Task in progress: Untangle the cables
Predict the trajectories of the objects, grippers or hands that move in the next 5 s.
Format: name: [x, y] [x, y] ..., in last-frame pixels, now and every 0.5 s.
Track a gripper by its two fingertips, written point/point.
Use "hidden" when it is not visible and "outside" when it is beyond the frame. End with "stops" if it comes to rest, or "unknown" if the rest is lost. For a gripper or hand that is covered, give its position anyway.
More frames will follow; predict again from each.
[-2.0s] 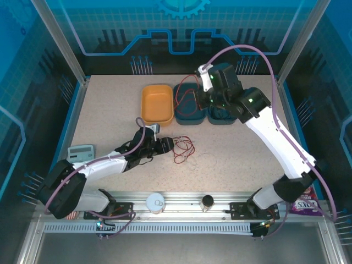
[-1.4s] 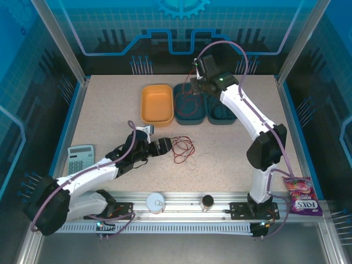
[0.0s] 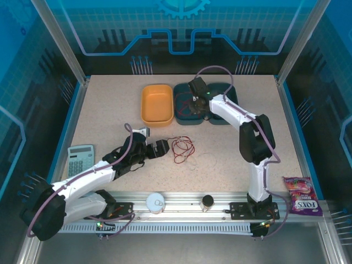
red cable: [183, 147] [183, 147] [183, 147] [183, 147] [183, 147] [183, 147] [183, 146] [181, 143] [180, 141] [180, 136] [177, 127]
red cable: [182, 151] [182, 151] [182, 151] [182, 151] [182, 151] [182, 151] [181, 150] [180, 149] [180, 147] [178, 145] [175, 146]
thin white cable: [190, 161] [190, 161] [190, 161] [190, 161] [190, 161] [190, 161] [191, 160] [191, 159] [191, 157] [192, 155] [192, 154]
robot's left gripper: [151, 148]/[167, 145] [150, 149]/[166, 145] [144, 150]/[160, 145] [140, 152]/[157, 145] [140, 152]/[157, 145] [140, 152]/[157, 145] [141, 151]/[158, 146] [145, 145]/[161, 142] [156, 148]/[167, 146] [161, 146]/[172, 145] [160, 146]/[172, 145]
robot's right gripper: [193, 109]/[199, 108] [192, 106]/[199, 105] [184, 134]/[190, 132] [180, 149]/[185, 146] [178, 149]/[183, 145] [179, 148]/[181, 147] [180, 142]/[180, 142] [177, 135]/[177, 135] [177, 129]/[177, 129] [178, 123]/[178, 123] [177, 115]/[177, 115]

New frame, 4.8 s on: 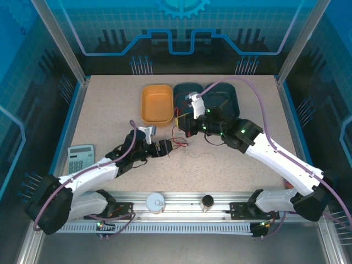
red cable: [179, 133] [175, 119] [179, 110] [183, 100] [188, 91] [188, 96] [186, 102] stops
red cable: [177, 145] [173, 149] [174, 150] stops
robot's left gripper: [161, 146]/[172, 145] [160, 146]/[172, 145] [160, 148]/[172, 146] [160, 148]/[172, 146] [155, 147]/[169, 145] [150, 148]/[165, 146] [149, 149]/[164, 147] [148, 150]/[164, 148] [148, 150]/[164, 148] [149, 151]/[164, 149] [152, 149]/[165, 147]
robot's right gripper: [177, 120]/[177, 120] [177, 108]/[177, 108] [183, 93]/[184, 93] [185, 83]/[185, 83] [188, 71]/[188, 70] [187, 75]/[187, 74] [187, 86]/[187, 85] [193, 91]/[194, 91] [192, 96]/[196, 96] [193, 93]/[199, 93] [196, 114]/[206, 113]

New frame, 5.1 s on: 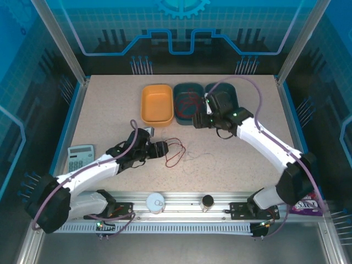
red cable: [175, 152] hidden hidden hidden hidden hidden [182, 144] [172, 135] [173, 133] [174, 130] [176, 120]
robot's left gripper: [155, 149]/[166, 148] [168, 159]/[176, 161] [174, 159]/[180, 162] [176, 162]/[177, 162] [181, 153]/[181, 153] [181, 150]/[181, 150] [178, 140]/[178, 140] [168, 129]/[168, 129] [170, 126]/[170, 126] [175, 124]/[175, 124] [175, 116]/[175, 116]
robot's right gripper: [197, 120]/[211, 119] [210, 130]/[231, 130] [211, 132]/[232, 133] [207, 134]/[228, 134] [191, 139]/[210, 138] [182, 140]/[197, 139] [183, 139]/[197, 140] [192, 134]/[206, 134] [187, 138]/[196, 134] [175, 139]/[185, 135] [174, 142]/[182, 140]

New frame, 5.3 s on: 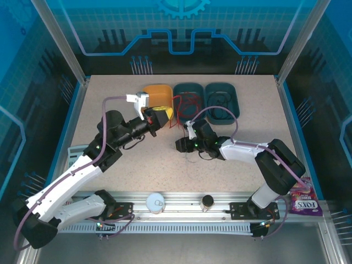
red cable: [177, 112] [176, 98] [175, 84] [182, 83] [190, 90] [190, 96] [189, 102] [189, 105] hidden hidden hidden
robot's left gripper: [171, 109]/[171, 109] [161, 89]/[162, 89] [172, 75]/[172, 75] [190, 67]/[191, 67] [197, 72]/[197, 72] [194, 78]/[194, 78] [196, 83]/[196, 83] [197, 92]/[197, 92] [195, 100]/[195, 100] [193, 107]/[195, 109] [191, 108]/[198, 115]
robot's right gripper: [177, 145]/[183, 143] [178, 146]/[184, 144] [183, 137]/[195, 134] [209, 130]/[229, 129] [213, 132]/[233, 131] [214, 134]/[234, 133] [215, 134]/[235, 134] [215, 135]/[236, 134] [215, 135]/[236, 134] [218, 136]/[239, 136] [223, 132]/[245, 133]

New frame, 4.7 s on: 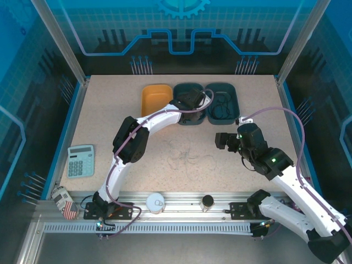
thin white cable: [177, 150] [177, 150] [177, 150] [177, 150] [177, 150] [177, 150] [176, 150] [172, 148] [164, 144] [158, 141] [155, 138]
thin white cable: [190, 157] [190, 157] [190, 157] [190, 157] [190, 157] [190, 157] [190, 157] [190, 159] [189, 158] [185, 157] [177, 156]
robot's left gripper: [192, 108]/[197, 113] [190, 101]/[199, 109] [167, 104]/[186, 111] [149, 142]/[169, 142] [162, 146]/[172, 145] [168, 148]/[171, 147] [168, 148]/[168, 148] [159, 140]/[159, 140] [147, 128]/[147, 128] [143, 127]/[144, 127] [144, 126]/[144, 126]
robot's right gripper: [220, 135]/[241, 135] [223, 132]/[244, 133] [215, 136]/[236, 135] [203, 145]/[223, 143] [198, 148]/[217, 147] [191, 150]/[205, 149] [184, 150]/[192, 149] [189, 152]/[190, 152] [191, 154]/[192, 153] [180, 146]/[186, 144] [159, 152]/[165, 147]

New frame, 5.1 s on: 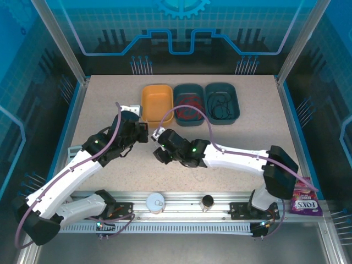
thin white cable: [155, 137] [154, 137] [152, 133] [157, 122] [161, 110] [165, 102] [163, 105] [162, 108] [160, 109] stops
thin white cable: [175, 156] [174, 151] [178, 149] [179, 146] [179, 142] [180, 140] [181, 139] [182, 138] [183, 137] [184, 135] [183, 131]
robot's left gripper: [145, 126]/[145, 126] [144, 126]/[144, 126] [130, 122]/[130, 122] [120, 109]/[121, 109] [134, 86]/[135, 86] [151, 80]/[151, 80] [153, 90]/[153, 90] [145, 99]/[145, 99] [146, 99]/[152, 101] [154, 100]/[164, 101] [143, 109]/[161, 108]
robot's right gripper: [157, 152]/[163, 146] [163, 144]/[164, 143] [176, 149]/[177, 149] [178, 149]/[179, 149] [179, 145]/[179, 145] [181, 142]/[181, 142] [183, 140]/[184, 139] [184, 139]/[185, 139] [185, 139]/[185, 139] [187, 138]/[187, 138] [186, 133]/[187, 132]

